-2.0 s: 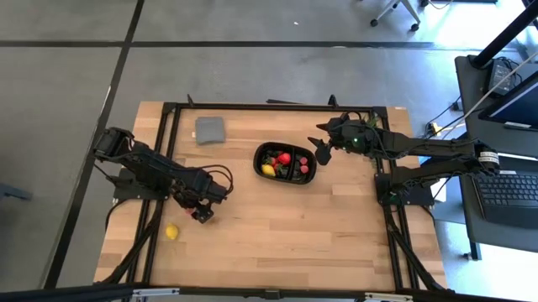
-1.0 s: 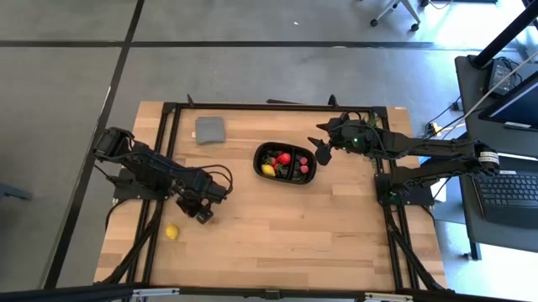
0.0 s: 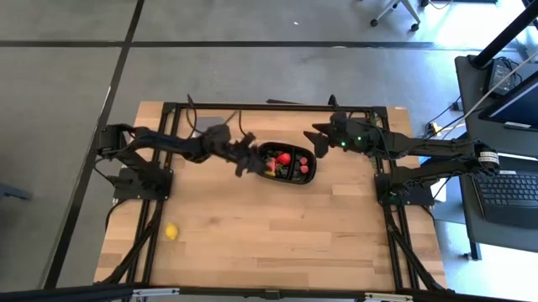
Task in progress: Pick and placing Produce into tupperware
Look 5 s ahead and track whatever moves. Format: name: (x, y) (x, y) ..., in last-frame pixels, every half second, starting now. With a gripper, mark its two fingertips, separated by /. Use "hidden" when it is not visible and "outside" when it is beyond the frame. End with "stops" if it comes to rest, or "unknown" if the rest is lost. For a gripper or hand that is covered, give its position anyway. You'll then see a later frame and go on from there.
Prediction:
pink-red radish: (270, 165) (271, 158) (272, 151) (272, 144) (272, 144) (273, 143) (273, 143) hidden hidden hidden hidden
robot's left gripper: (273, 168)/(272, 169) (276, 142)/(276, 147) (275, 141)/(276, 146) (276, 141)/(276, 145) (275, 141)/(276, 144) (275, 140)/(276, 145) (275, 140)/(276, 147) (273, 144)/(274, 155) (268, 161)/(268, 167) stops
robot's right gripper: (304, 133)/(312, 125) (300, 139)/(306, 136) (277, 143)/(283, 140) (268, 147)/(274, 143) (268, 146)/(273, 143) (270, 145)/(272, 143) (270, 145)/(272, 144) (273, 149)/(275, 147) (299, 166)/(302, 162) stops

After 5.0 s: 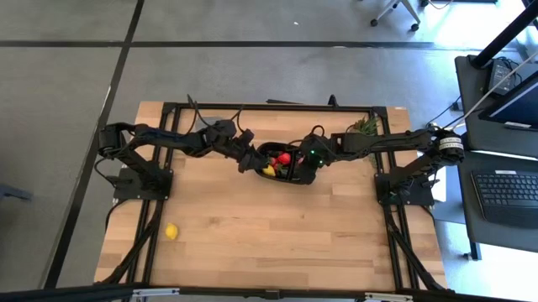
robot's left gripper: (268, 160)/(268, 165) (268, 160)/(268, 166) (234, 154)/(239, 165) (172, 196)/(185, 201) (162, 217)/(177, 219) (156, 227)/(176, 231) (165, 231)/(186, 234) (168, 235)/(187, 237) (164, 233)/(182, 235) stops
robot's right gripper: (300, 165)/(303, 161) (299, 167)/(304, 160) (298, 167)/(304, 159) (290, 163)/(295, 155) (289, 163)/(293, 154) stops

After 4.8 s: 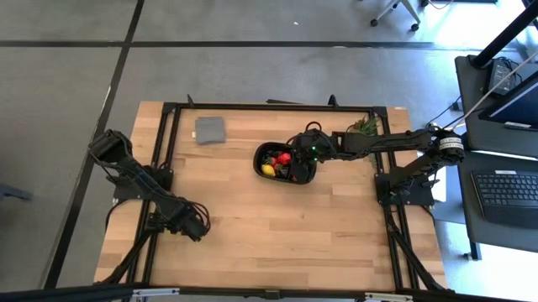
yellow lemon: hidden (171, 227) (171, 228) (171, 229) (172, 229) (176, 230) (205, 222) (245, 190) (263, 156) (272, 152) (272, 155)
robot's left gripper: (166, 231)/(183, 233) (165, 229)/(182, 231) (167, 227)/(181, 230) (167, 228)/(181, 231) (167, 228)/(181, 231) (169, 228)/(180, 231) (200, 231)/(209, 235) (250, 189)/(255, 191) (264, 151)/(269, 153) (269, 151)/(275, 156) (270, 150)/(276, 155)
robot's right gripper: (286, 161)/(290, 152) (286, 161)/(290, 152) (286, 162)/(290, 152) (286, 162)/(290, 152) (286, 162)/(290, 152) (286, 162)/(290, 152) (285, 161)/(289, 152) (286, 164)/(291, 156) (296, 159)/(303, 152) stops

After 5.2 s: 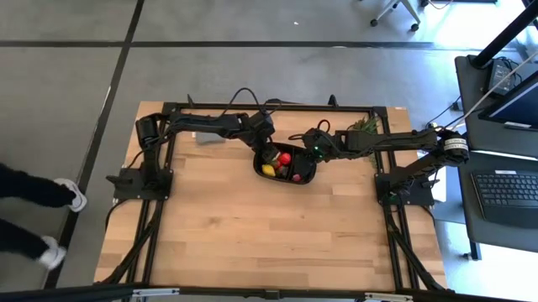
robot's left gripper: (270, 150)/(276, 156) (269, 143)/(275, 148) (244, 106)/(250, 114) (213, 114)/(218, 122) (200, 121)/(205, 128) (194, 123)/(200, 130) (200, 130)/(205, 136) (197, 128)/(203, 133) stops
robot's right gripper: (296, 158)/(303, 152) (296, 157)/(304, 151) (325, 139)/(333, 132) (340, 133)/(346, 125) (353, 136)/(357, 128) (354, 138)/(358, 130) (348, 139)/(352, 131) (349, 137)/(354, 129) (350, 135)/(356, 128) (345, 139)/(351, 133) (345, 140)/(351, 132)

